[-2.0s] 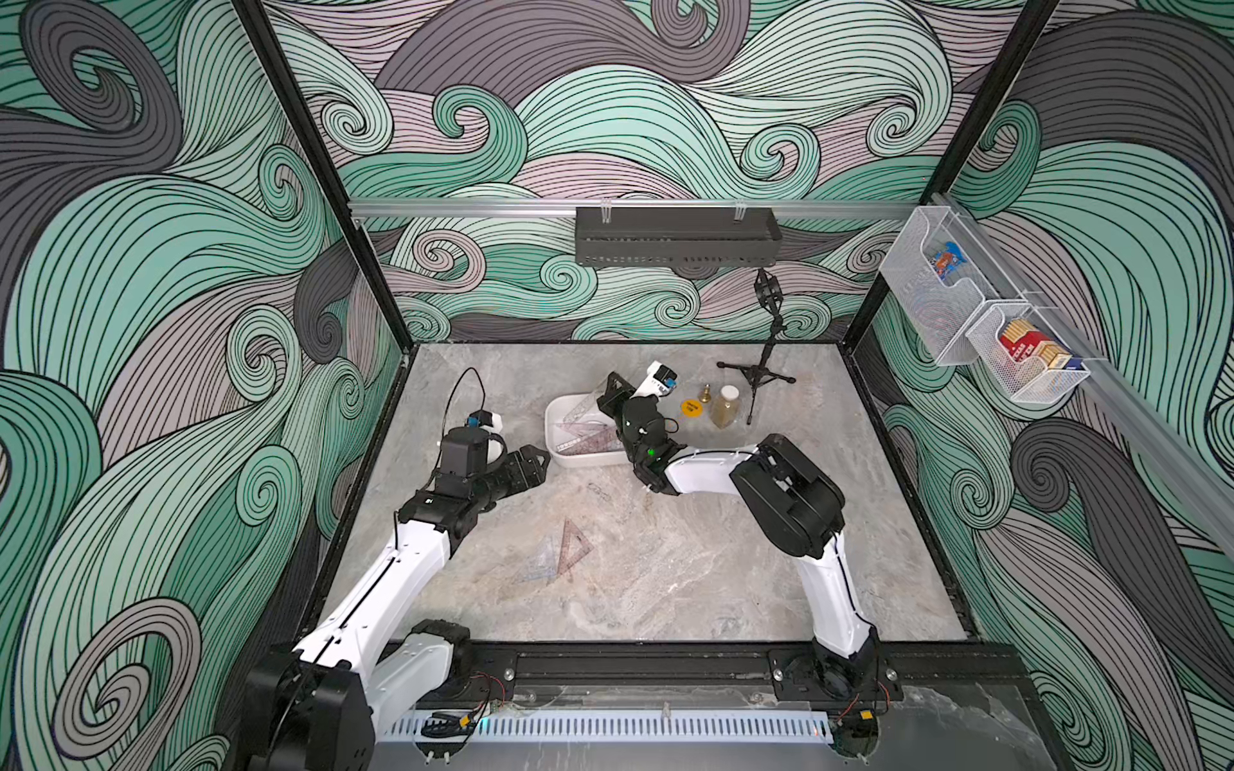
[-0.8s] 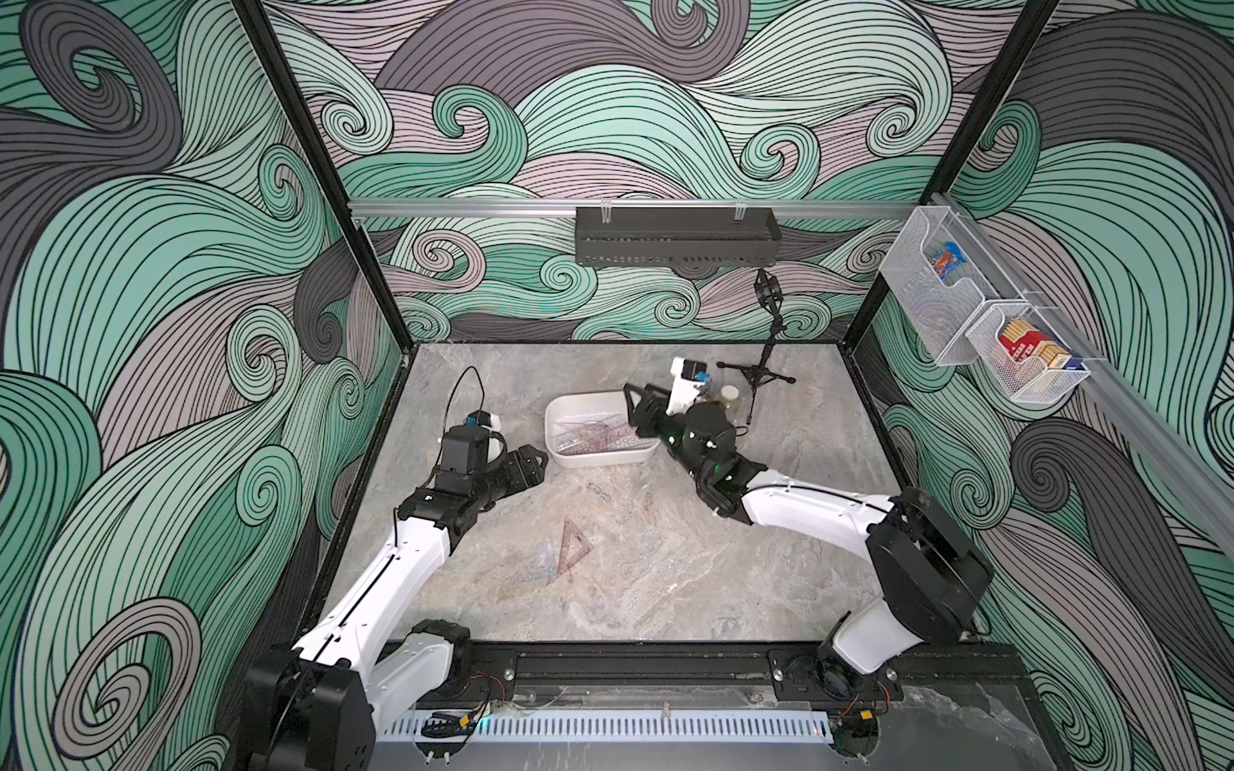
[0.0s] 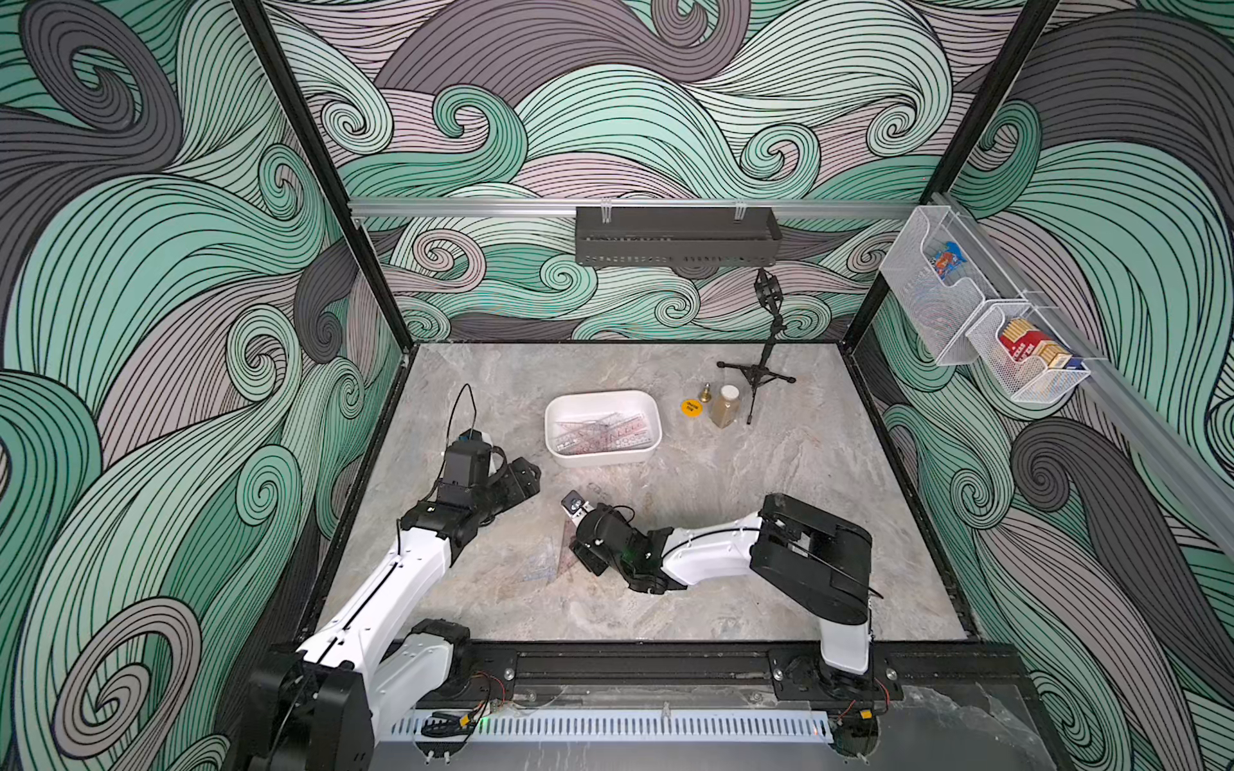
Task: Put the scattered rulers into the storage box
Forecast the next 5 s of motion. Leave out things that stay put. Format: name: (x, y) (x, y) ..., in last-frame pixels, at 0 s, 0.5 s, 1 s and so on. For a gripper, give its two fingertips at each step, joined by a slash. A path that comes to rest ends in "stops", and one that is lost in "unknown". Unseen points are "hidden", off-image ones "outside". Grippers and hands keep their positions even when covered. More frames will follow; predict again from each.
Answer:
pink triangle ruler: (573, 547) (602, 543) stops
robot's left gripper: (506, 490)/(539, 471) (519, 492)/(549, 475) (536, 502)/(564, 487) (550, 529)/(578, 515) (552, 533)/(579, 518) (552, 533)/(578, 518) (555, 533)/(581, 520) (562, 537)/(586, 525) (565, 543)/(590, 531) (566, 545)/(591, 533) (574, 555)/(598, 544)
robot's right gripper: (575, 539)/(597, 517) (604, 534)/(624, 517) (613, 538)/(637, 524) (633, 555)/(650, 548) (626, 558)/(641, 552) (632, 545)/(646, 542) (622, 551)/(635, 547) (619, 540)/(623, 539) stops

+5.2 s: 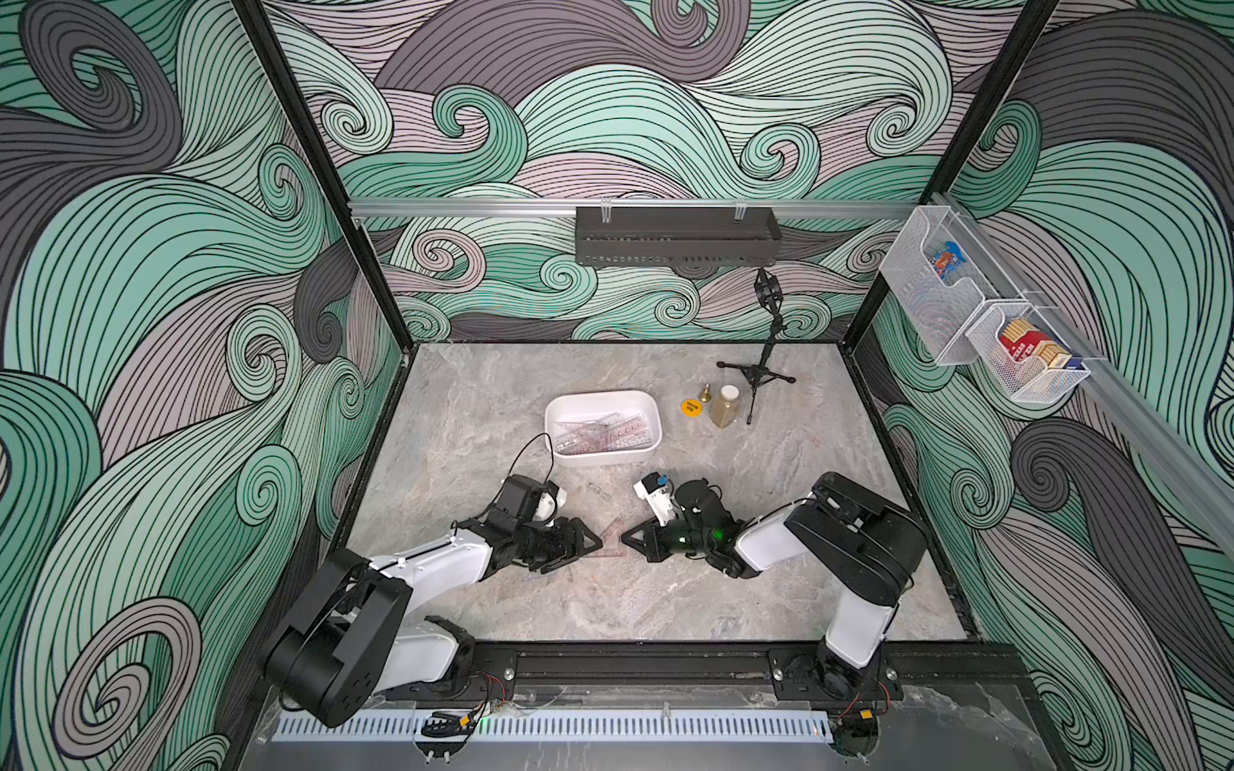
pink triangle ruler: (609, 542) (609, 542) (609, 545) (611, 544) (619, 527) (636, 503) (634, 501) (617, 411) (605, 428) stops
robot's left gripper: (578, 557)/(601, 546) (587, 553)/(606, 544) (597, 548)/(611, 540) (607, 546)/(610, 544) (622, 509)/(624, 508) (630, 500)/(631, 500) (622, 498)/(631, 496) (565, 448)/(594, 441) (557, 459)/(588, 451) (555, 461)/(586, 452) (545, 452)/(577, 443)
robot's right gripper: (623, 539)/(624, 539) (624, 541)/(626, 540) (626, 547)/(627, 546) (625, 549)/(627, 548) (637, 514)/(642, 513) (638, 484)/(639, 481) (640, 480)/(640, 479) (621, 385)/(621, 385) (605, 404)/(606, 403) (604, 410)/(607, 407) (609, 391)/(615, 386)

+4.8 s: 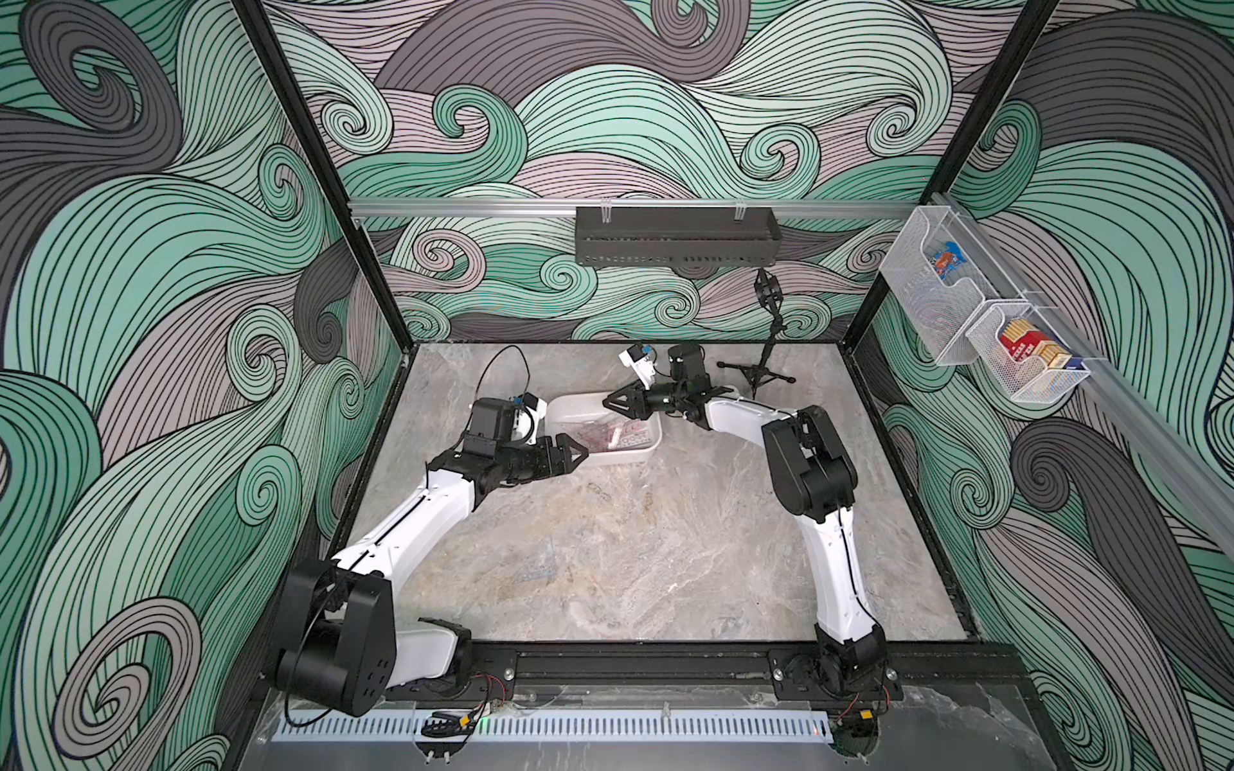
clear triangle ruler: (542, 563) (542, 563) (542, 563) (542, 563) (574, 556) (592, 552) stops
robot's left gripper: (555, 461)/(586, 453) (508, 445)/(545, 431) (480, 471)/(516, 449) (482, 472)/(518, 450) (499, 482)/(532, 461) (532, 516)/(558, 497) (550, 524)/(575, 507) (551, 527)/(574, 511) (553, 527)/(573, 513) (555, 528)/(574, 514) (560, 535)/(578, 521)
robot's right gripper: (605, 402)/(610, 398) (594, 435)/(603, 426) (546, 547)/(565, 519) (537, 559)/(554, 528) (582, 546)/(600, 522) (599, 525)/(618, 506) (615, 536)/(617, 534) (608, 546)/(609, 545) stops

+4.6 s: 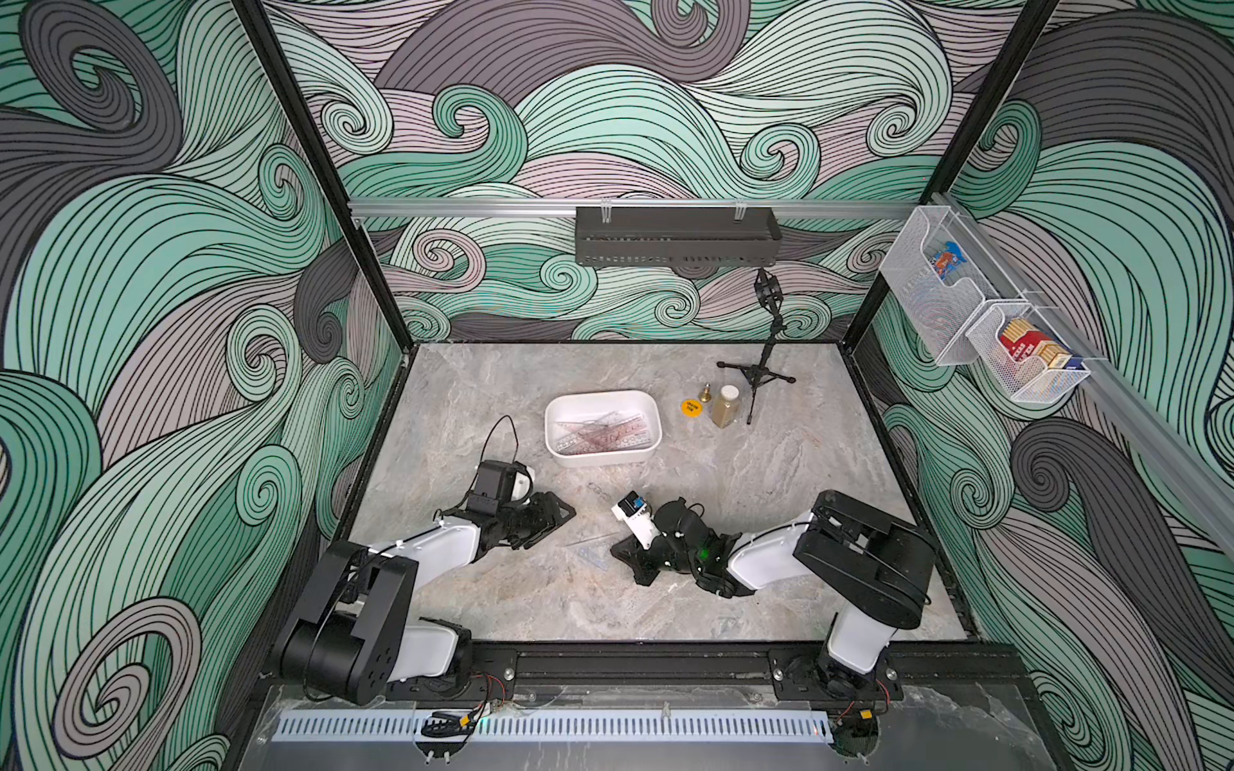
clear triangle ruler: (594, 549) (595, 549) (597, 549) (604, 542) (625, 510) (633, 507) (634, 505) (621, 469) (597, 423) (584, 430) (580, 432)
robot's left gripper: (555, 528)/(575, 514) (563, 539)/(581, 526) (574, 550)/(583, 543) (584, 542)/(585, 541) (604, 503)/(605, 502) (610, 498)/(611, 498) (611, 496)/(611, 496) (584, 469)/(603, 464) (527, 466)/(558, 455) stops
robot's right gripper: (613, 552)/(614, 551) (612, 552)/(613, 551) (611, 552)/(612, 551) (613, 548)/(613, 547) (648, 487)/(659, 478) (658, 494)/(658, 489) (656, 489)/(655, 489) (638, 442)/(638, 442) (598, 400)/(599, 400) (594, 421)/(595, 421) (582, 426)/(584, 426)

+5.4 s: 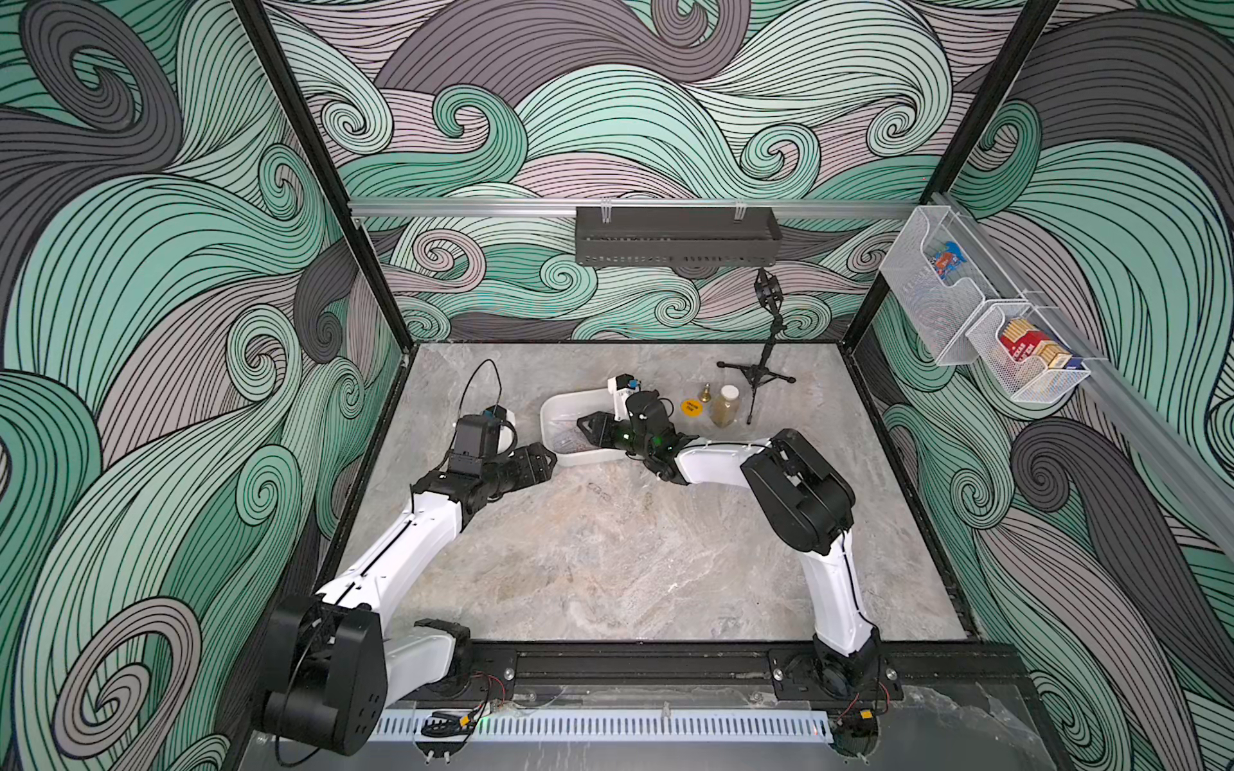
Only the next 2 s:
robot's left gripper: (524, 470)/(555, 459) (508, 464)/(548, 449) (480, 477)/(528, 476) (468, 447)/(514, 447) (464, 437)/(510, 436)
robot's right gripper: (579, 421)/(590, 423) (630, 405)/(667, 394) (776, 460)/(830, 464) (796, 435)/(848, 445) (796, 433)/(847, 443)

